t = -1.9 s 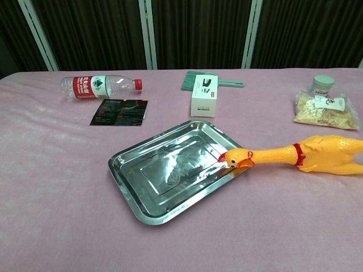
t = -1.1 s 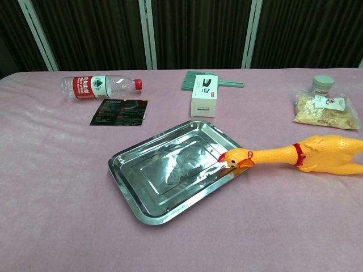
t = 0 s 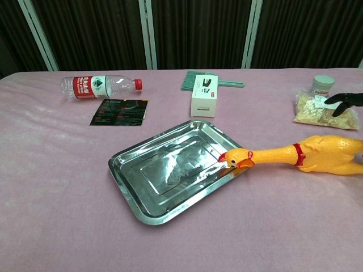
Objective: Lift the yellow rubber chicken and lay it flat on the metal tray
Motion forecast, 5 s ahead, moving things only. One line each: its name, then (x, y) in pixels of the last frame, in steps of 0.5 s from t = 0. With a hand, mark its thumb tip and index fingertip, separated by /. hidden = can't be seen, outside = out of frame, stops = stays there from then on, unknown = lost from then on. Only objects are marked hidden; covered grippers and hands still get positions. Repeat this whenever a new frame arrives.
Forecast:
yellow rubber chicken: (315, 155) (315, 155) (315, 155) (313, 149) (309, 134) (292, 111) (266, 87) (252, 72) (242, 64) (233, 57) (228, 55)
left robot hand: outside outside outside outside outside (85, 67)/(117, 28) (168, 62)/(183, 27) (217, 70)/(218, 36) (230, 72)/(227, 38) (233, 63)/(229, 33) (230, 58)/(226, 31)
right robot hand: (362, 156)/(325, 103) (353, 169)/(318, 128) (353, 171)/(322, 138) (350, 158)/(328, 129) (349, 143)/(329, 112) (336, 122)/(314, 87) (305, 100)/(291, 63) (288, 86)/(281, 49) (279, 80)/(273, 41) (272, 77)/(266, 37) (267, 76)/(263, 37)

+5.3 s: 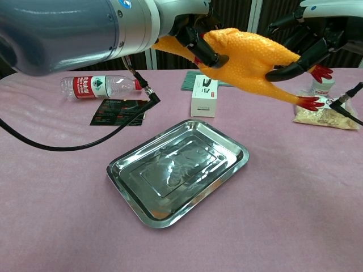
yellow rubber chicken: (226, 56) (227, 57) (219, 54) (217, 52) (219, 51) (225, 54) (218, 52) (217, 50) (223, 55) (231, 68) (215, 104)
left robot hand: (227, 58)/(223, 33) (225, 66)/(223, 35) (228, 61)/(223, 31) (228, 58)/(222, 28) (226, 57)/(221, 27) (220, 63)/(221, 30) (220, 56)/(219, 29) (216, 53)/(217, 23) (204, 54)/(211, 17) (172, 49)/(172, 13) (92, 44)/(92, 3)
right robot hand: (266, 77)/(261, 38) (268, 73)/(263, 36) (263, 70)/(256, 32) (261, 69)/(255, 30) (263, 68)/(257, 30) (269, 67)/(263, 30) (263, 68)/(257, 29) (262, 66)/(256, 28) (267, 67)/(262, 29) (273, 76)/(266, 41) (253, 109)/(245, 79)

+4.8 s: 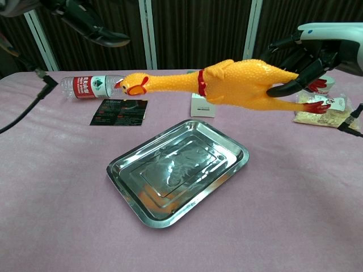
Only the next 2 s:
yellow rubber chicken: (228, 85) (196, 133) (191, 148) (191, 146) (192, 151)
left robot hand: (129, 40)/(121, 0) (38, 49)/(48, 8) (20, 67)/(28, 8) (13, 66)/(11, 14) outside
right robot hand: (267, 93)/(260, 60) (231, 134)/(222, 107) (226, 149)/(214, 124) (244, 143)/(220, 93) (347, 87)/(337, 40)

